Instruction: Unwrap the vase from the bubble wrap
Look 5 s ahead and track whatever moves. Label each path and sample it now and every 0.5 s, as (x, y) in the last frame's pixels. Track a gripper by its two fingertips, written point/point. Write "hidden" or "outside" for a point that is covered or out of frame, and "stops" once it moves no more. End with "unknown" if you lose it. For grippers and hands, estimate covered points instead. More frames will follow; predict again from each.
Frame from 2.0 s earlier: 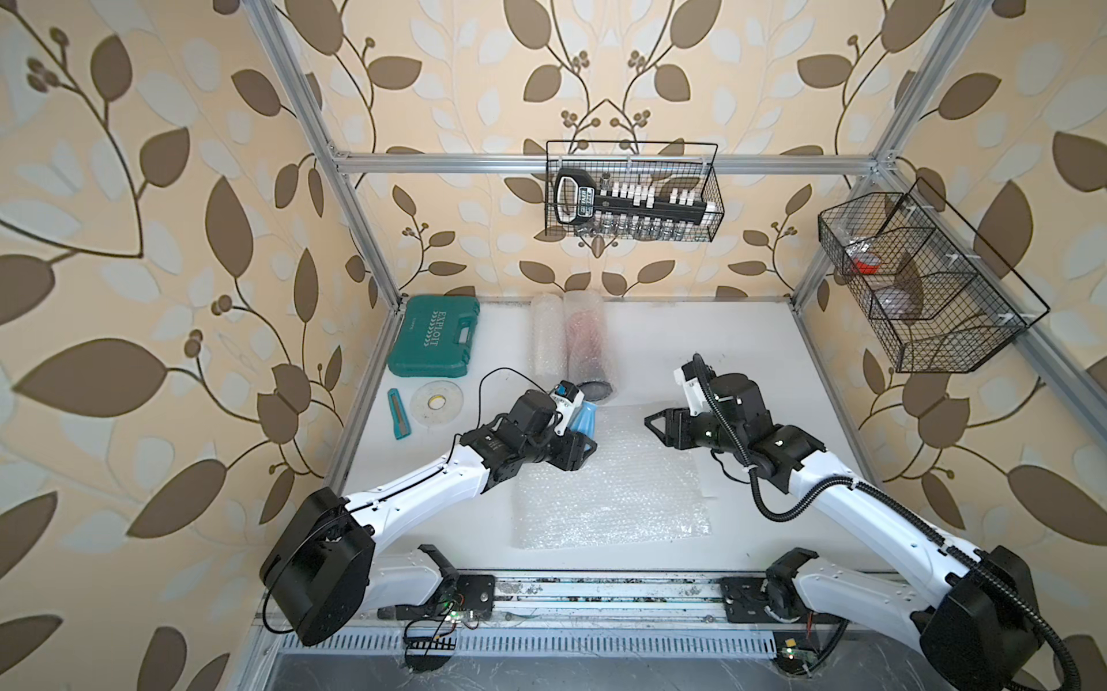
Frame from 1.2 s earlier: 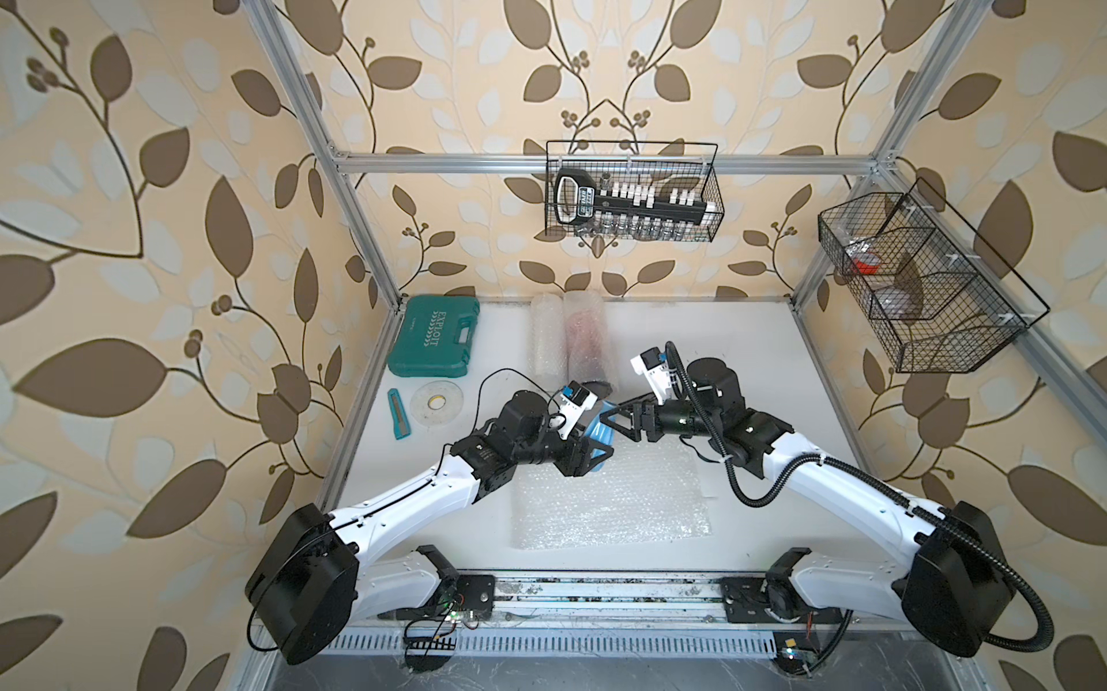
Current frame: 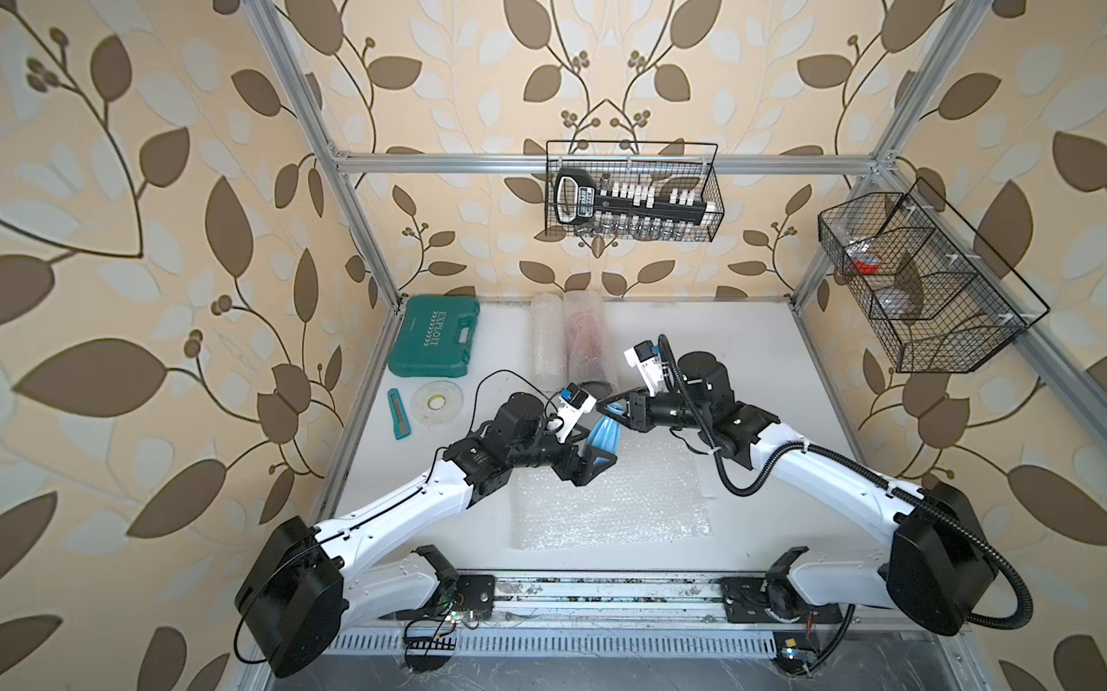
small blue vase: (605, 434) (642, 409) (674, 377) (697, 349) (709, 333) stops
robot's left gripper: (588, 433)/(614, 457) (527, 415)/(570, 432) (510, 432)/(553, 451) stops
robot's right gripper: (598, 406)/(604, 404) (641, 376)/(649, 375) (680, 341)/(689, 341) (698, 317)/(709, 317) (712, 306)/(723, 307) (717, 305)/(727, 307) (711, 305)/(732, 309) (711, 306)/(740, 310) (712, 350)/(739, 357) (700, 434)/(721, 441) (687, 464)/(705, 470)

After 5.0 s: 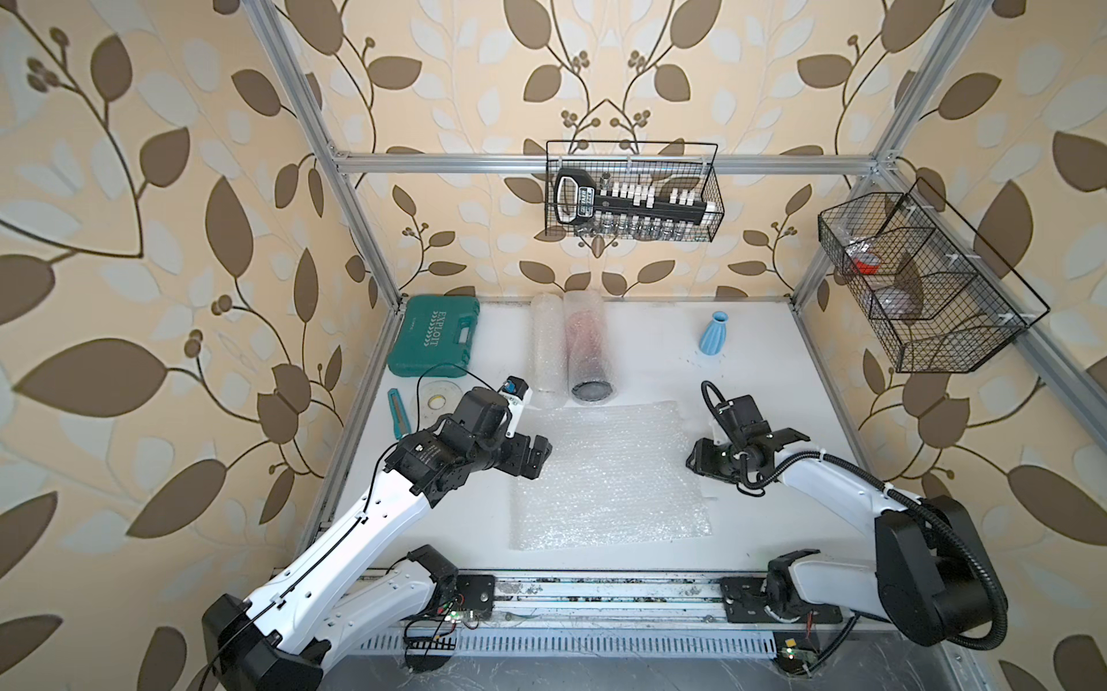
bubble wrap sheet: (607, 477) (607, 477) (611, 477) (635, 472) (679, 463) (728, 455) (750, 451) (761, 449) stops
robot's left gripper: (505, 433)/(549, 449) (505, 433)/(549, 449) (505, 433)/(549, 449) (503, 435)/(547, 451) (503, 436)/(547, 451) (504, 436)/(547, 452) (503, 437)/(547, 452) (498, 434)/(543, 446) (502, 398)/(546, 396) (508, 366)/(548, 358) (521, 349)/(556, 338)
robot's right gripper: (687, 464)/(705, 470) (680, 468)/(694, 471) (689, 469)/(690, 469) (708, 455)/(709, 455) (752, 437)/(753, 437) (805, 428)/(805, 428) (840, 427)/(840, 427) (817, 419)/(843, 425) (758, 393)/(779, 404) (721, 401)/(738, 410) (699, 416)/(717, 424)

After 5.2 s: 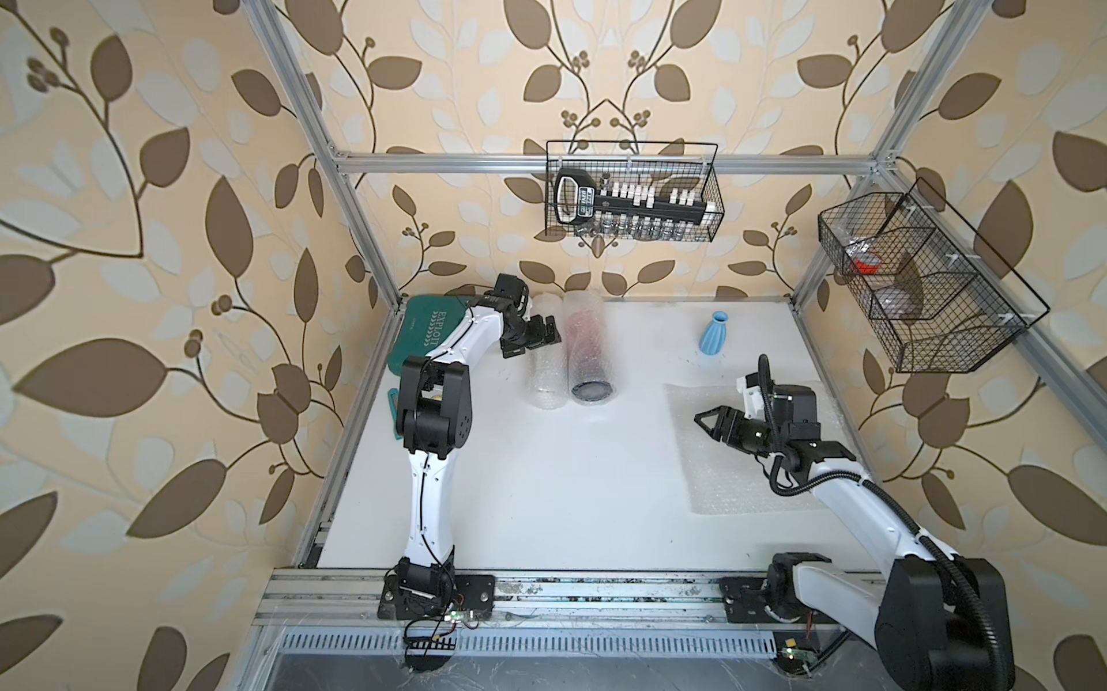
bubble wrap sheet: (548, 349) (548, 350) (544, 360) (533, 395) (532, 439) (543, 455) (550, 456) (555, 456) stops
white ribbed vase: (548, 349) (548, 350) (544, 360) (533, 394) (532, 437) (543, 454) (550, 454) (555, 454) stops
robot's left gripper: (525, 350)/(559, 339) (534, 355)/(564, 343) (533, 363)/(559, 352) (516, 403)/(545, 391) (512, 451)/(544, 439) (522, 471)/(562, 458) (531, 470)/(569, 458) (536, 471)/(569, 462) (531, 472)/(567, 462) (525, 468)/(561, 453) (540, 464)/(573, 447)
robot's right gripper: (696, 418)/(713, 426) (690, 421)/(708, 428) (688, 425)/(706, 432) (686, 428)/(705, 435) (677, 437)/(696, 443) (645, 443)/(665, 444) (599, 451)/(618, 448) (569, 455)/(587, 451) (571, 457)/(583, 455) (580, 459)/(592, 457) (584, 460)/(598, 457)

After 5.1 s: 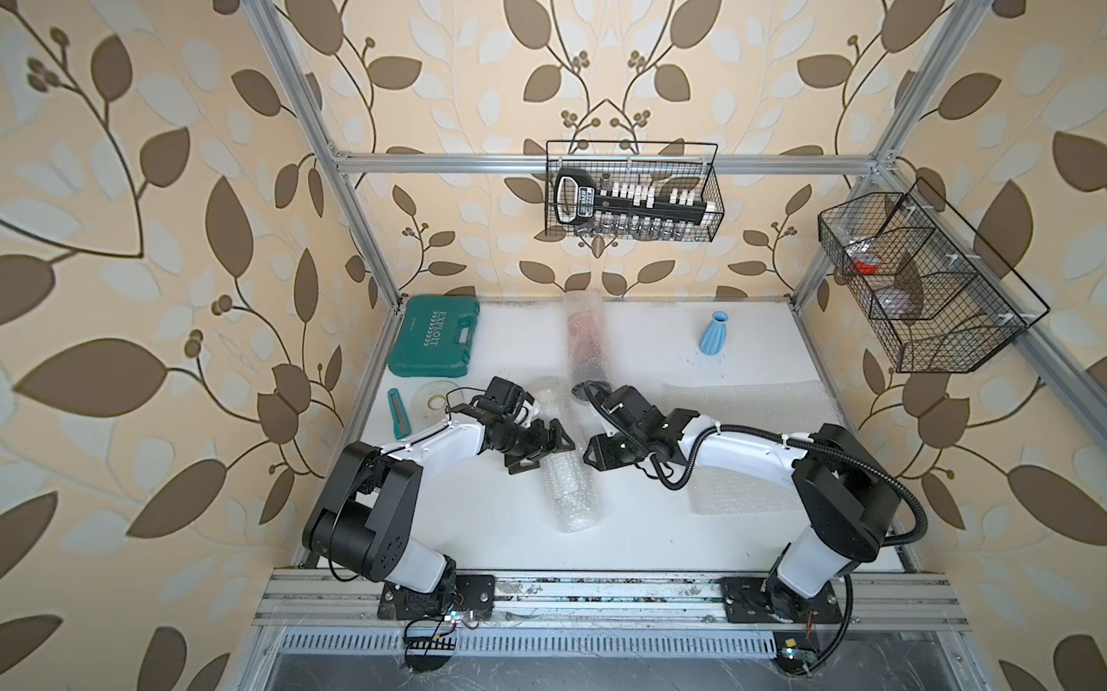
robot's right gripper: (585, 460)/(599, 457) (580, 455)/(595, 450) (580, 460)/(591, 456) (587, 462)/(597, 458) (586, 468)/(597, 464) (588, 478)/(596, 473) (589, 480)/(590, 480) (593, 486)/(594, 485) (598, 487)/(605, 480) (595, 454)/(609, 446) (599, 451)/(615, 448)

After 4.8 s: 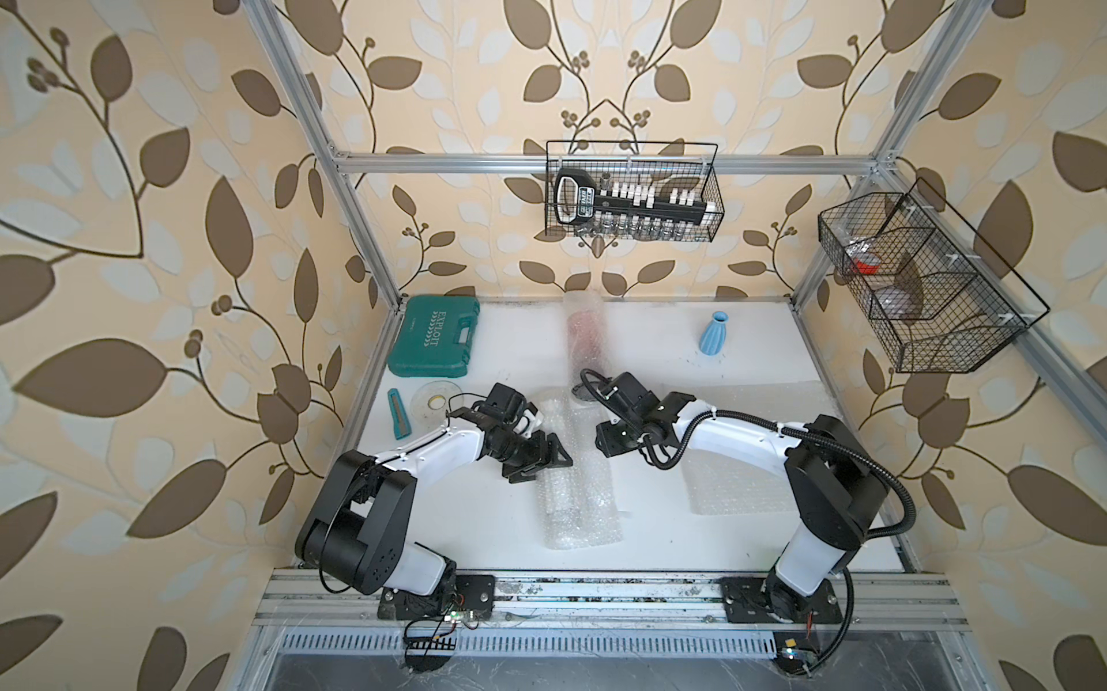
bubble wrap sheet: (574, 468) (574, 469) (574, 470) (575, 469) (576, 469) (579, 468) (583, 466) (593, 466) (602, 461) stops
robot's left gripper: (543, 476)/(570, 464) (543, 476)/(570, 464) (543, 476)/(571, 464) (541, 475)/(573, 462) (538, 467)/(572, 454) (538, 473)/(572, 459) (538, 474)/(572, 459) (541, 476)/(574, 460) (541, 472)/(574, 457) (533, 471)/(569, 457) (524, 464)/(563, 453)
robot's right gripper: (597, 445)/(614, 440) (598, 463)/(612, 462) (592, 465)/(597, 465) (596, 464)/(596, 464) (603, 450)/(603, 450) (607, 449)/(607, 449) (614, 433)/(614, 433) (622, 427)/(623, 427) (634, 418)/(635, 417) (642, 412)/(642, 412) (645, 411)/(645, 411)

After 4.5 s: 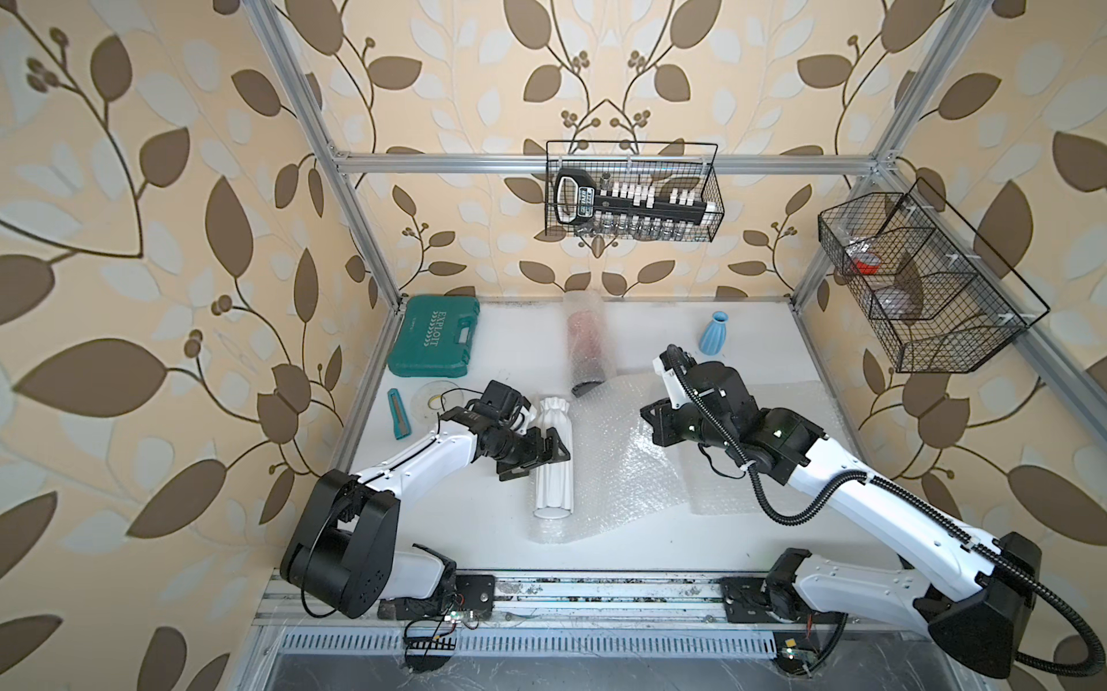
bubble wrap sheet: (605, 460) (603, 461) (601, 462) (599, 462) (597, 463) (595, 464) (590, 465) (590, 468) (590, 477) stops
white ribbed vase: (553, 458) (552, 458) (552, 458) (554, 458) (556, 458) (559, 457) (558, 457) (554, 456) (559, 433) (576, 420) (591, 427)
robot's left gripper: (533, 471)/(569, 457) (524, 464)/(563, 453) (520, 446)/(560, 438) (527, 459)/(567, 447) (534, 472)/(575, 461) (540, 480)/(579, 470) (547, 477)/(580, 469) (540, 474)/(575, 470) (546, 445)/(578, 451) (567, 426)/(594, 440) (584, 435)/(606, 456)
robot's right gripper: (642, 412)/(642, 412) (645, 411)/(645, 411) (643, 412)/(644, 412) (642, 411)/(643, 411) (640, 411)/(641, 411) (639, 414)/(640, 414) (639, 414)/(640, 414) (646, 416)/(663, 413) (655, 419)/(686, 418) (621, 418)/(648, 407) (607, 417)/(627, 399)

